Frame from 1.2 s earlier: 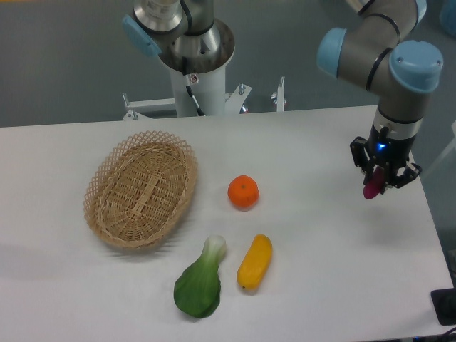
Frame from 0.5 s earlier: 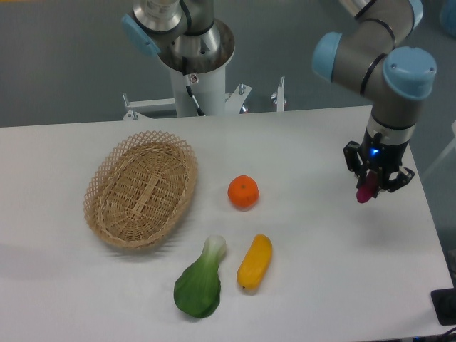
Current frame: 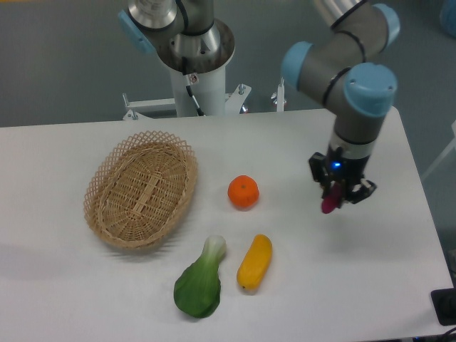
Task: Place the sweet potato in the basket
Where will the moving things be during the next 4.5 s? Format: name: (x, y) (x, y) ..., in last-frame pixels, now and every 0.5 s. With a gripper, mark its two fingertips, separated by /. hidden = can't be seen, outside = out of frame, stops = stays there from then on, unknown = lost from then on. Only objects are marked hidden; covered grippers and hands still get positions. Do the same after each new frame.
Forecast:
purple sweet potato: (333, 197) (257, 206) (193, 199) (147, 191) (133, 189) stops
gripper: (340, 204)/(326, 196) (261, 210)/(249, 201) (181, 213)/(171, 203) (142, 202)/(133, 189) (139, 209)/(121, 179) (170, 220)/(147, 192) (246, 216)/(216, 192) (314, 196)/(284, 173) (356, 178)/(325, 155) (363, 177)/(331, 155)

